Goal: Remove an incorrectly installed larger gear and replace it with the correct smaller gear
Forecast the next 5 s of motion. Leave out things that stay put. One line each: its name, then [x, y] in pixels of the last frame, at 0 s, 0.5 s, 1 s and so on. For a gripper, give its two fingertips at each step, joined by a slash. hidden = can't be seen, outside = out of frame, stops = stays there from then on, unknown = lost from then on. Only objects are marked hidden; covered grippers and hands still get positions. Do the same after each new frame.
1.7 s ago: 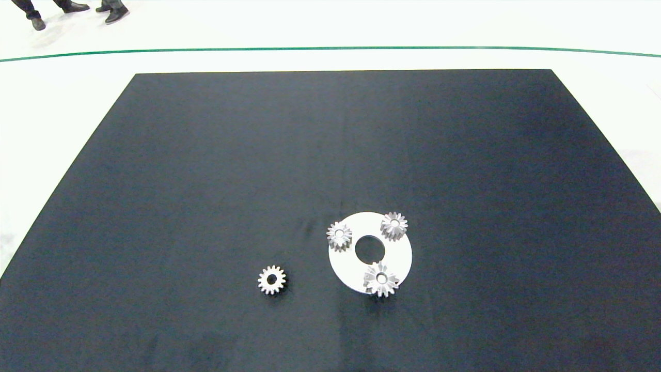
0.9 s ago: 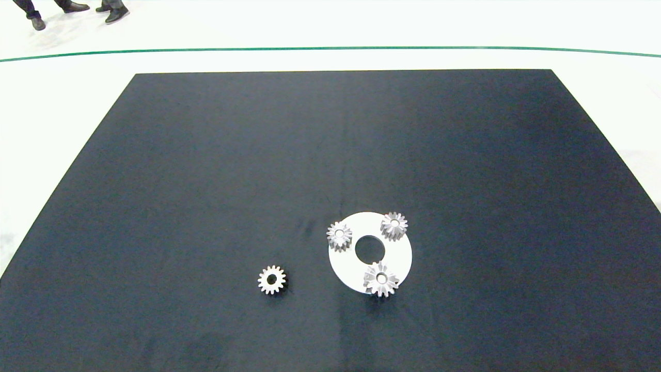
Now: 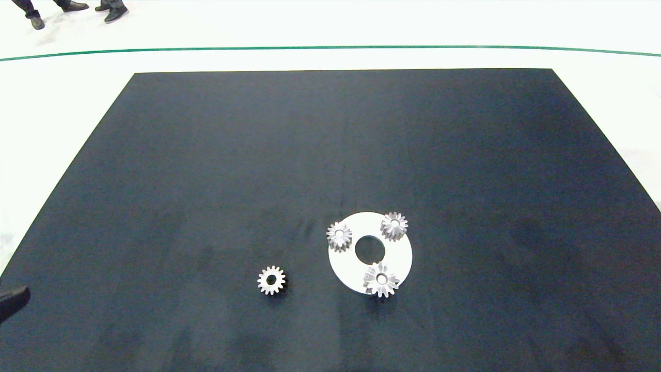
robot's left gripper: outside/[20, 309] outside/[59, 206] outside/[64, 200] outside/[51, 199] outside/[39, 200] outside/[33, 200] outside/[29, 200] outside/[18, 202] outside/[12, 203] outside/[11, 207] outside/[7, 210]
robot's right gripper: outside [598, 271]/[650, 222] [451, 290]/[486, 232] [397, 314]/[431, 256] [397, 304]/[431, 248] [376, 296]/[410, 242] [366, 306]/[397, 254] [365, 302]/[390, 259] [366, 296]/[387, 262] [369, 293]/[385, 267] [374, 291]/[385, 273]

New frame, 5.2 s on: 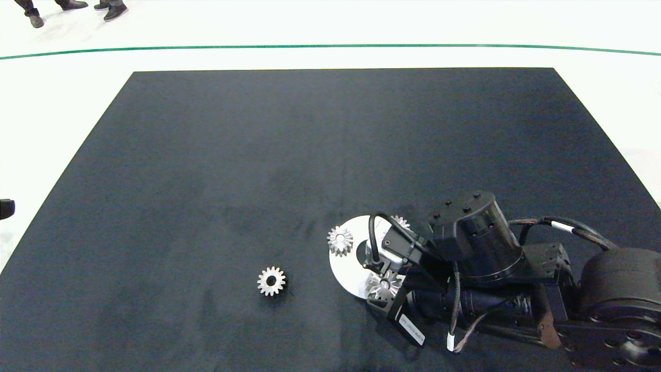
robot's left gripper: outside/[7, 210] outside/[7, 211] outside/[7, 212] outside/[8, 212] outside/[8, 214] outside/[8, 214] outside/[8, 218] outside/[7, 218] outside/[7, 228] stops
robot's right gripper: [376, 290]/[385, 275] [380, 285]/[384, 278] [383, 283]/[385, 279] [387, 285]/[389, 282] [386, 280]/[386, 279] [388, 277]/[388, 277] [390, 273]/[390, 273] [370, 272]/[406, 218] [373, 274]/[409, 217] [368, 272]/[405, 218] [368, 289]/[401, 234]

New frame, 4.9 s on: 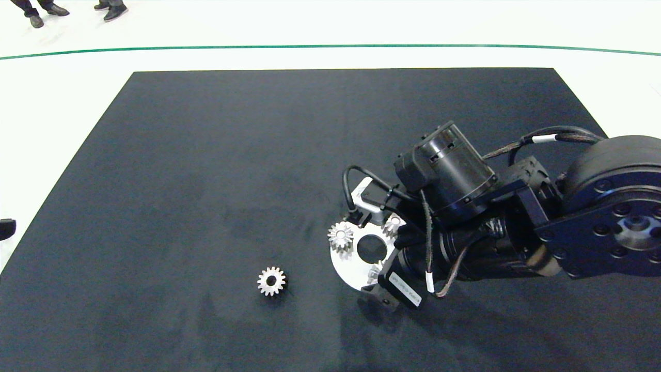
robot's right gripper: [366, 285]/[400, 231] [368, 298]/[400, 242] [369, 300]/[397, 249] [375, 302]/[398, 257] [378, 296]/[396, 261] [379, 295]/[394, 264] [381, 295]/[395, 267] [386, 290]/[396, 271] [382, 281]/[388, 271] [385, 277]/[387, 275] [385, 274]/[385, 274]

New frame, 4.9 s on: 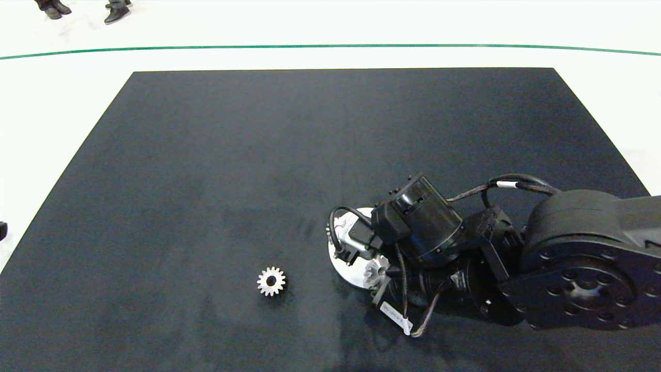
large silver gear: [381, 272] [389, 257] [415, 266] [442, 276] [446, 281] [445, 284] stops
robot's left gripper: outside outside outside outside outside outside [11, 224]/[83, 250] [173, 239]/[231, 279] [228, 249]/[274, 297] [239, 259]/[280, 309] [246, 264]/[285, 313]
robot's right gripper: [385, 275]/[385, 275] [392, 258]/[392, 258] [438, 264]/[438, 264] [452, 283]/[452, 283] [424, 314]/[464, 268] [433, 302]/[476, 257] [532, 237]/[594, 182] outside outside outside outside

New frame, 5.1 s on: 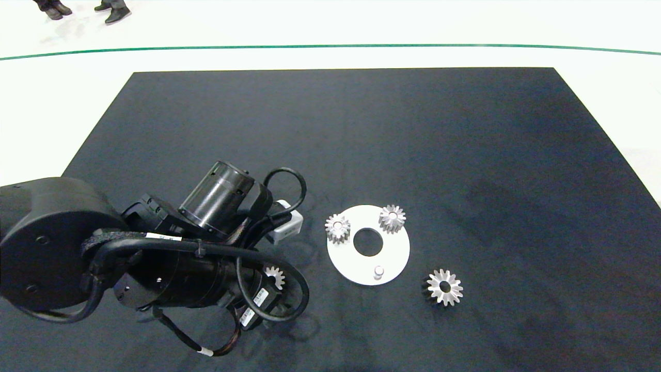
robot's left gripper: [251, 262]/[288, 308] [256, 266]/[288, 305] [261, 273]/[286, 304] [263, 279]/[282, 303] [269, 274]/[289, 297] [273, 279]/[289, 298] [276, 285]/[285, 296] [301, 282]/[305, 287] [349, 273]/[349, 273] [391, 271]/[391, 271] [398, 272]/[398, 272]

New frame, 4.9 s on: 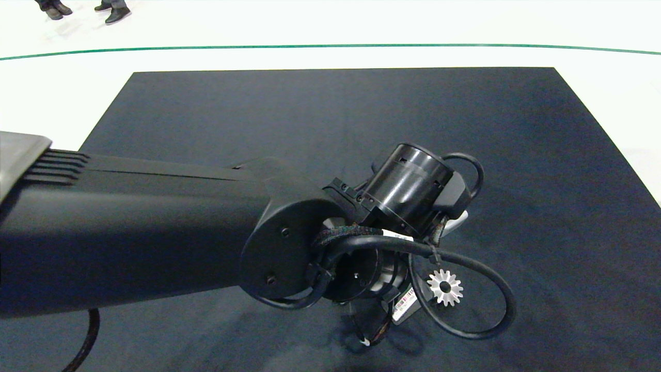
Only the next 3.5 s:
robot's left gripper: [399, 271]/[399, 271] [391, 270]/[391, 270] [381, 268]/[381, 268] [356, 243]/[398, 298] [351, 240]/[397, 297] [340, 227]/[387, 281] [337, 222]/[383, 272] [342, 220]/[388, 269]

